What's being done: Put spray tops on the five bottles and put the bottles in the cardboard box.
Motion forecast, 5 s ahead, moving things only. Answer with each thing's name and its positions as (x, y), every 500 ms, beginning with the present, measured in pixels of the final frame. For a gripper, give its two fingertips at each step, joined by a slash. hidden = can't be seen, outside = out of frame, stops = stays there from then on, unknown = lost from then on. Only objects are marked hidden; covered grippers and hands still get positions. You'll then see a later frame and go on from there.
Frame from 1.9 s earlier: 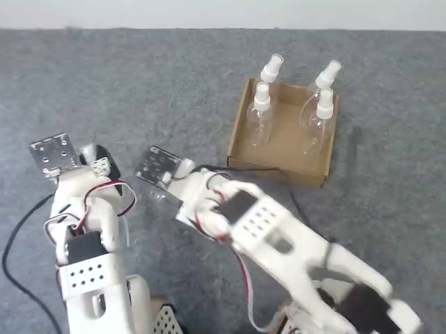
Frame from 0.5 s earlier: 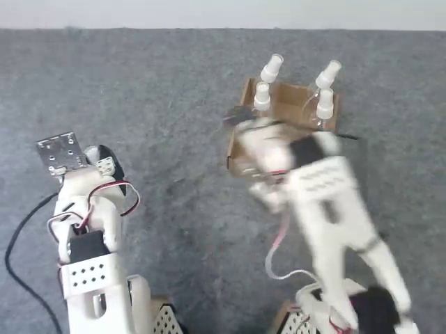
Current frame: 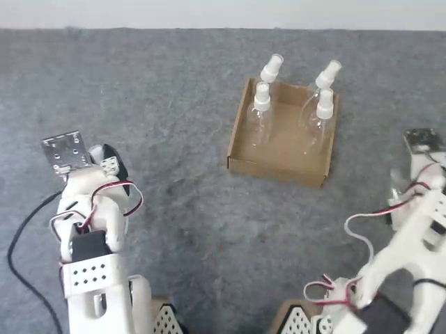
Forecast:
clear plastic bottle: (410, 198) (410, 216) (414, 236) (415, 239) (411, 229) (372, 203) (289, 182) (219, 201) (197, 203) (193, 199) (193, 198)
white spray top with tube: (101, 161) (102, 162) (102, 162) (102, 162) (107, 161) (110, 155) (109, 137) (105, 112) (112, 108) (125, 111) (112, 109)
left gripper: (91, 149)/(105, 144) (92, 149)/(106, 145) (92, 150)/(106, 145) (92, 150)/(106, 145) (97, 148)/(112, 144) (101, 141)/(116, 138) (101, 118)/(116, 116) (99, 83)/(116, 81) (109, 80)/(125, 77) (120, 84)/(135, 81) (109, 82)/(125, 79)
right gripper: (399, 200)/(424, 193) (396, 214)/(424, 208) (394, 204)/(435, 206) (390, 206)/(434, 214) (384, 207)/(423, 205) (348, 192)/(381, 182) (271, 180)/(299, 166) (197, 201)/(223, 180) (171, 204)/(199, 180) (169, 203)/(192, 176) (169, 202)/(191, 175)

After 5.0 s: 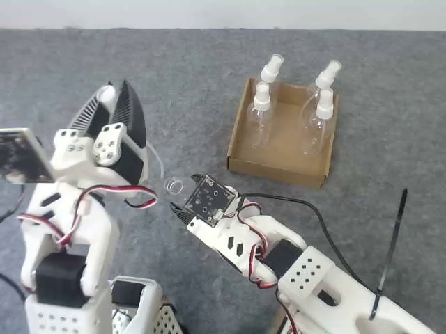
clear plastic bottle: (193, 198) (193, 198) (195, 197) (195, 196) (194, 195) (194, 195) (194, 195) (202, 188) (227, 153) (244, 132) (230, 157)
white spray top with tube: (112, 109) (128, 117) (141, 125) (150, 141) (160, 157) (168, 169) (170, 171) (176, 162) (205, 116) (223, 92) (209, 123)
left gripper: (109, 82)/(125, 79) (121, 94)/(137, 88) (136, 102)/(150, 98) (138, 105)/(160, 103) (140, 108)/(170, 109) (136, 114)/(166, 115) (149, 129)/(158, 129) (151, 123)/(156, 123) (158, 127)/(187, 133) (212, 160)/(246, 184) (216, 166)/(250, 204)
right gripper: (169, 202)/(191, 175) (169, 202)/(191, 175) (171, 202)/(195, 175) (171, 200)/(196, 174) (171, 199)/(197, 174) (171, 198)/(197, 174) (172, 198)/(198, 175) (177, 188)/(204, 167) (201, 145)/(234, 131) (217, 125)/(254, 111) (207, 156)/(242, 138)

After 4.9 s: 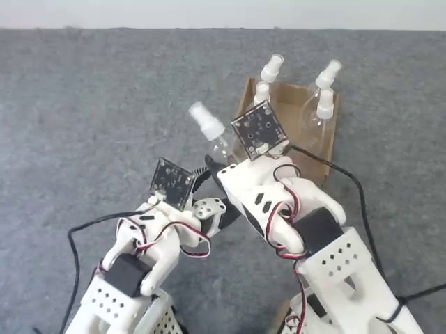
clear plastic bottle: (229, 156) (236, 162) (244, 170) (246, 173) (279, 145) (285, 141) (281, 139) (279, 142) (280, 145) (283, 148) (284, 149)
white spray top with tube: (207, 121) (216, 129) (230, 142) (242, 157) (278, 125) (284, 113) (278, 111) (275, 116) hidden hidden (286, 121)
left gripper: (215, 166)/(249, 204) (216, 166)/(251, 205) (217, 166)/(252, 206) (214, 165)/(249, 203) (208, 163)/(248, 186) (183, 148)/(187, 150) stops
right gripper: (206, 154)/(241, 137) (212, 161)/(247, 144) (217, 167)/(254, 150) (221, 170)/(259, 154) (257, 138)/(295, 129) (266, 130)/(300, 125) (262, 129)/(295, 123) (260, 135)/(292, 128) (262, 137)/(298, 130) (266, 136)/(303, 129) (267, 124)/(306, 117)

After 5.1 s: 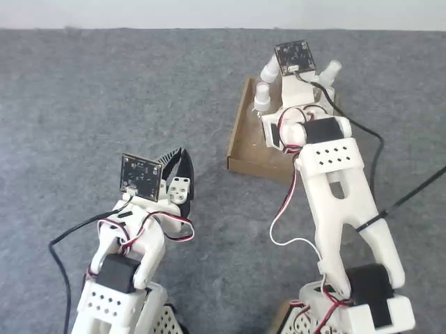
left gripper: (181, 147)/(186, 149) (181, 147)/(186, 149) (182, 148)/(186, 149) (176, 150)/(181, 152) (174, 154)/(178, 155) stops
right gripper: (268, 122)/(307, 115) (277, 118)/(318, 111) (292, 169)/(335, 157) (294, 173)/(343, 156) (255, 140)/(305, 119) (259, 122)/(303, 107) (269, 115)/(307, 105) (266, 116)/(303, 105) (267, 116)/(299, 107) (271, 116)/(296, 109) (273, 114)/(294, 111)

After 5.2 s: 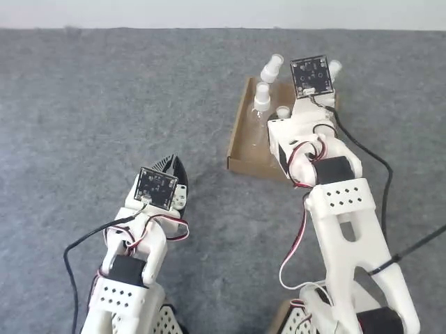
right gripper: (273, 113)/(293, 111) (273, 112)/(293, 111) (272, 111)/(293, 111) (272, 111)/(293, 111) (275, 112)/(305, 111) (278, 109)/(312, 109) (300, 112)/(335, 114) (316, 126)/(349, 127) (316, 144)/(345, 143) (314, 162)/(337, 159) (311, 179)/(328, 176)

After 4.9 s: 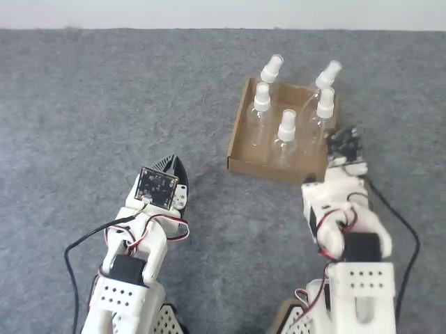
left gripper: (174, 154)/(177, 156) (174, 155)/(177, 157) (174, 155)/(177, 157) (160, 184)/(164, 185) (143, 189)/(148, 189) (126, 194)/(131, 193) (119, 196)/(125, 195) stops
right gripper: (311, 176)/(329, 173) (311, 190)/(322, 188) (323, 203)/(331, 202) (328, 232)/(334, 231) stops

